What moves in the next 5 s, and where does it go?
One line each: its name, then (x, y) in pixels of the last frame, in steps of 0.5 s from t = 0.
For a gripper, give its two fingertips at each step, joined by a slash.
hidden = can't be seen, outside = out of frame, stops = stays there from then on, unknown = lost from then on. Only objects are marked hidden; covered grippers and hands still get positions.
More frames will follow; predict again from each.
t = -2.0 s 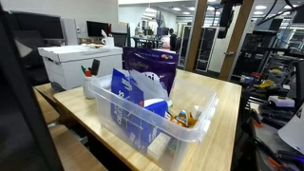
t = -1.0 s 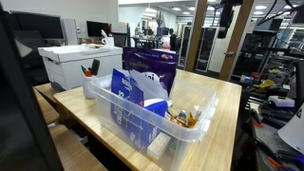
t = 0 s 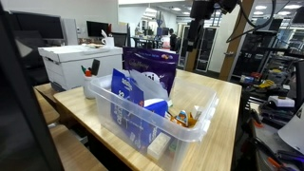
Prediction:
clear plastic bin with snacks: (154, 117) (154, 117) (154, 117) (154, 117) (154, 117) (154, 117) (155, 116) (160, 115) stops
gripper: (194, 49)/(189, 52) (176, 46)/(170, 49) (159, 44)/(152, 48) (145, 44)/(137, 47) (139, 49)/(132, 52) (144, 61)/(141, 62) (162, 76)/(162, 76) (173, 74)/(173, 74) (195, 80)/(195, 80) (213, 88)/(213, 88) (205, 92)/(205, 92)

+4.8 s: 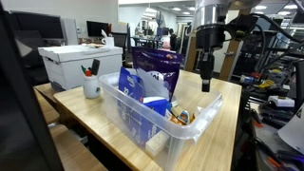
clear plastic bin with snacks: (160, 115) (163, 115) (175, 109) (188, 103) (194, 99) (194, 99) (193, 98) (193, 98) (193, 98) (194, 98) (196, 99)
gripper: (206, 92)/(206, 92) (205, 91)/(205, 91) (203, 86)/(203, 86) (202, 76)/(202, 76) (200, 69)/(200, 69) (198, 62)/(198, 62) (194, 57)/(194, 58) (204, 60)/(204, 60) (213, 71)/(213, 71) (213, 75)/(213, 75) (206, 74)/(206, 74)

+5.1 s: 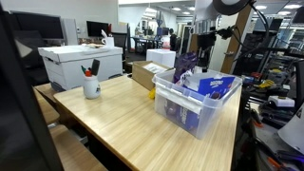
gripper: (205, 74)/(205, 74) (191, 74)/(191, 74) (186, 72)/(186, 72) (184, 65)/(182, 67) (182, 47)/(176, 49) (167, 45)/(156, 45) (146, 65)/(134, 68) (139, 68)/(127, 71) (137, 78)/(125, 83) (125, 80)/(112, 87) (117, 81)/(101, 88)

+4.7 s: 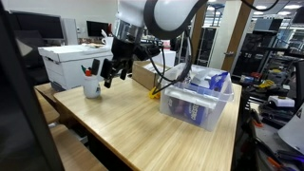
gripper: (122, 80)/(108, 87) (115, 81)/(99, 88) (109, 80)/(91, 86) (105, 81)/(86, 87) (103, 82)/(84, 88) (101, 81)/(82, 87) (99, 80)/(80, 87) (97, 76)/(78, 83) (92, 78)/(79, 83) stops

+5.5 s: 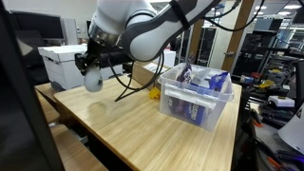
white jar with pens: (93, 78) (98, 67) (105, 68) (115, 74) (131, 86) (147, 104) (161, 121) (154, 122) (152, 122) stops
gripper: (96, 71)/(84, 74) (100, 59)/(87, 62) (108, 59)/(95, 61) (115, 63)/(101, 65) (132, 76)/(120, 80) (149, 92)/(140, 98) (157, 105)/(150, 114) (150, 107)/(143, 116) (150, 107)/(141, 119) (160, 110)/(148, 125) (158, 86)/(150, 99)

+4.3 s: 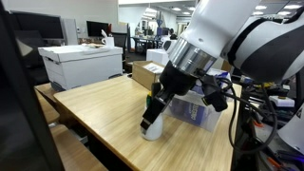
white jar with pens: (152, 123) (152, 123) (152, 123) (152, 123) (152, 123) (152, 123) (152, 123) (152, 121) (146, 108) (138, 84) (135, 62)
gripper: (156, 111)/(144, 126) (156, 93)/(144, 106) (158, 85)/(155, 97) (149, 91)/(155, 101) (146, 102)/(155, 114) (146, 106)/(158, 121) (147, 110)/(154, 120) (148, 109)/(155, 119) (143, 98)/(147, 109) (134, 71)/(135, 79) (132, 47)/(130, 53)

